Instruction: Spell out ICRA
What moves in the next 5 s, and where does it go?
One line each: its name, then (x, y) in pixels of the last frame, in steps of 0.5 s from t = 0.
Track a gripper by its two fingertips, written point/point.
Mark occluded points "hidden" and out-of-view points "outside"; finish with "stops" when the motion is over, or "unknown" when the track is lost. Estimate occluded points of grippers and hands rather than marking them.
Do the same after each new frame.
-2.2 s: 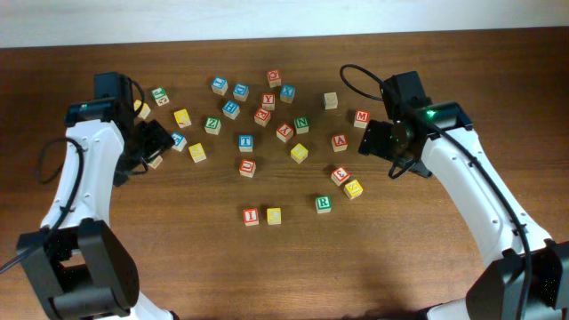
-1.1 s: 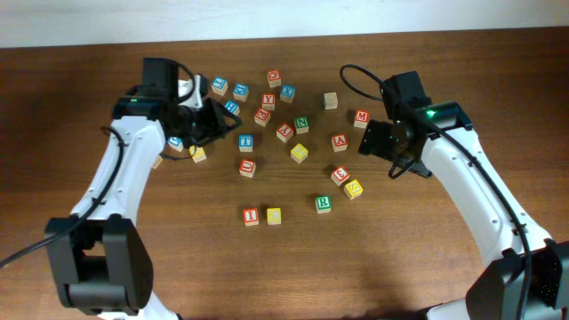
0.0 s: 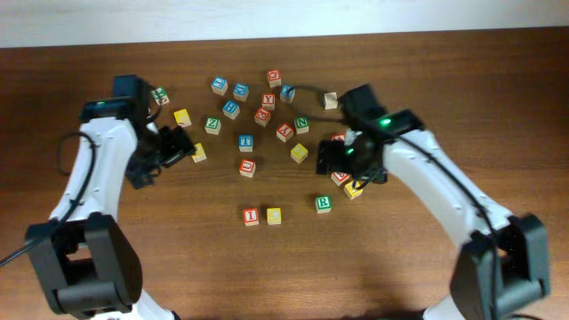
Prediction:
green R block: (323, 204) (323, 204) (334, 207) (340, 208) (338, 207) (325, 208) (307, 212) (298, 213) stops
yellow letter block: (353, 189) (353, 189) (362, 190) (367, 191) (366, 192) (366, 192) (366, 192) hidden hidden hidden hidden
robot's left gripper: (157, 179)/(193, 156) (147, 189)/(182, 162) stops
robot's right gripper: (319, 169)/(360, 174) (316, 200)/(344, 195) (327, 209)/(364, 201) (322, 212)/(346, 213) (323, 209)/(342, 209) (319, 211)/(328, 211) (303, 214)/(311, 213) (288, 216)/(301, 215) (291, 213)/(302, 213) (282, 208)/(300, 208) (288, 165)/(312, 163)

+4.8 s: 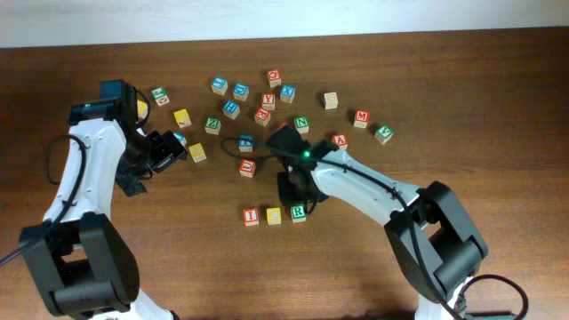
robot's left gripper: (147, 189)/(182, 162) (147, 189)/(182, 162) (147, 189)/(182, 162) (206, 172)/(241, 152) (196, 123)/(235, 116) (235, 134)/(275, 126) (244, 134)/(282, 128) (147, 158)/(187, 138) stops
robot's right gripper: (287, 196)/(305, 194) (316, 104)/(359, 111) (411, 110)/(452, 131) (411, 110)/(452, 131) (411, 110)/(452, 131) (411, 110)/(452, 131) (411, 110)/(452, 131) (402, 102)/(439, 126) (322, 117)/(363, 118) (326, 147)/(350, 145) (327, 142)/(344, 139)

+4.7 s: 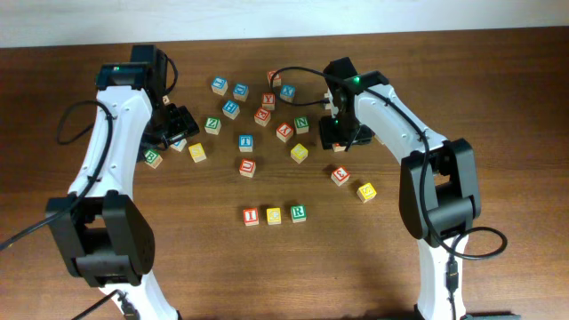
red A block: (339, 142) (339, 142) (339, 142) (337, 143) (339, 145) (363, 171) (323, 209) (320, 212) stops
robot's right gripper: (326, 145)/(349, 142) (327, 141)/(344, 139) (328, 146)/(344, 144) (327, 143)/(342, 141) (331, 143)/(340, 142) (355, 170)/(364, 169) (315, 209)/(322, 209) (311, 213)/(322, 212) (306, 214)/(320, 214) (319, 197)/(331, 197) (376, 187)/(418, 190)

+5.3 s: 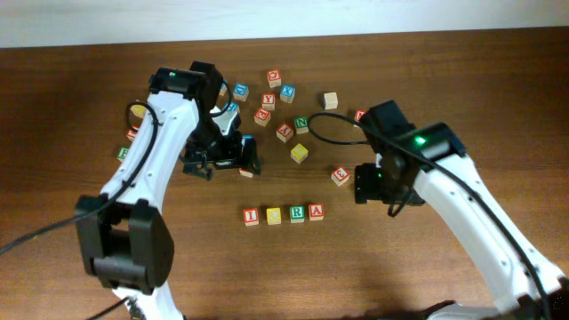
red A block: (316, 212) (316, 212) (316, 212) (314, 212) (311, 212) (307, 212) (304, 212) stops
red I block: (251, 216) (251, 216) (251, 216) (252, 216) (256, 216) (260, 216) stops
robot's left gripper: (213, 177)/(254, 173) (200, 203)/(237, 200) (219, 222)/(221, 222) (236, 225)/(239, 225) (238, 218)/(241, 217) (247, 218)/(250, 218) (248, 217)/(251, 216) (248, 216)/(251, 215) (248, 214)/(252, 214) (248, 219)/(250, 218) (247, 219)/(248, 219)
robot's right gripper: (362, 194)/(398, 195) (360, 186)/(383, 187) (351, 207)/(352, 207) (340, 212)/(340, 212) (328, 211)/(329, 211) (316, 214)/(316, 214) (312, 212)/(312, 212) stops

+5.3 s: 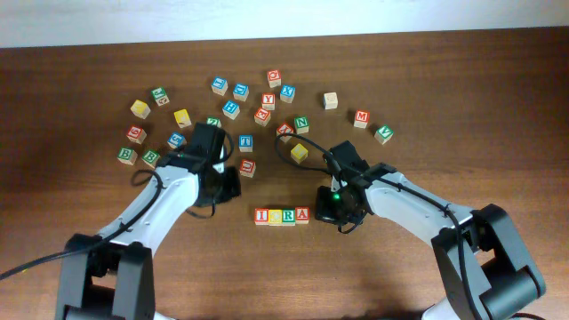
robot's left gripper: (228, 198)/(228, 198) (259, 201)/(259, 201) (260, 204)/(260, 204) (260, 207)/(260, 207) (238, 194)/(238, 194) (247, 216)/(247, 216) (250, 214)/(250, 214) (245, 221)/(245, 221) stops
robot's right gripper: (322, 218)/(322, 218) (324, 216)/(324, 216) (328, 214)/(328, 214) (328, 214)/(328, 214) (331, 213)/(331, 213) (332, 206)/(332, 207) (332, 205)/(332, 205) (310, 199)/(310, 199) (302, 198)/(302, 198) (301, 202)/(301, 202) (299, 204)/(300, 204)

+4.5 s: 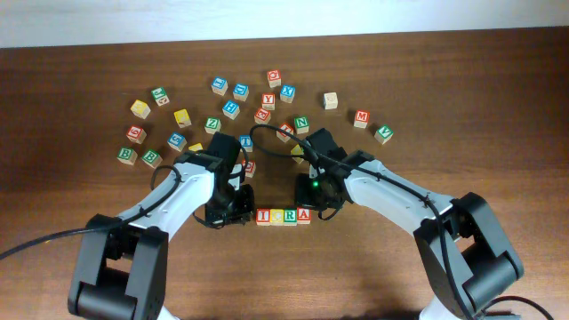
robot's left gripper: (246, 220)/(246, 220) (246, 220)/(246, 220) (246, 219)/(246, 219) (246, 218)/(246, 218) (247, 218)/(247, 218) (254, 222)/(254, 222) (253, 221)/(253, 221) (232, 210)/(232, 210) (182, 193)/(227, 183) stops
robot's right gripper: (301, 202)/(301, 202) (299, 204)/(300, 204) (299, 206)/(299, 206) (342, 215)/(342, 215) (312, 223)/(312, 223) (313, 220)/(313, 220) (313, 220)/(314, 220) (342, 220)/(342, 220) (333, 227)/(382, 219) (322, 222)/(370, 215) (361, 190)/(401, 185)

